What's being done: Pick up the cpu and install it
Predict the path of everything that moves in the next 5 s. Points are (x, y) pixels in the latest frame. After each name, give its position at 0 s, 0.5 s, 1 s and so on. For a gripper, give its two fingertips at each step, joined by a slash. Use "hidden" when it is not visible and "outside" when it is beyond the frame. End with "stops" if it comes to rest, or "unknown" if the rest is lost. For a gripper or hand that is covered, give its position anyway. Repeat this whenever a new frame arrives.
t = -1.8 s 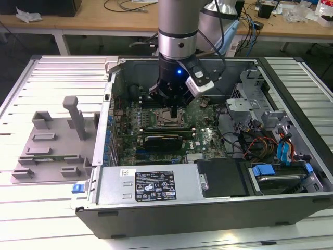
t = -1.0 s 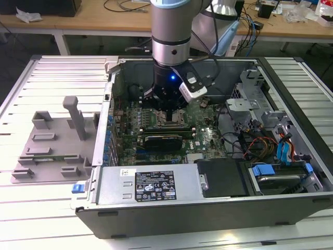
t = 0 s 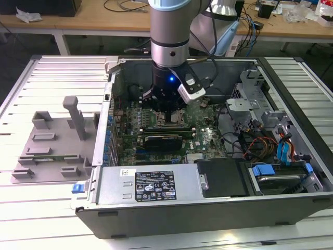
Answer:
gripper: (168, 121)/(168, 121) (167, 122)/(167, 122) (166, 123)/(166, 123) (164, 124)/(164, 124) (162, 125)/(161, 125) (161, 125)/(161, 125) (162, 127)/(161, 127) (162, 126)/(161, 126) (161, 127)/(160, 128) stops

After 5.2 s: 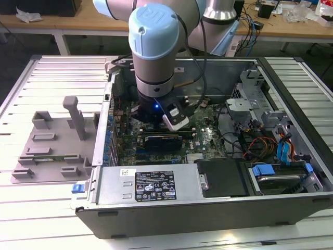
gripper: (157, 127)/(157, 127) (156, 126)/(156, 126) (155, 126)/(155, 126) (154, 126)/(154, 126) (154, 126)/(154, 126) (154, 126)/(154, 126) (154, 126)/(154, 126) (155, 123)/(154, 123) (157, 122)/(156, 122) (165, 121)/(165, 121) (171, 121)/(171, 121)

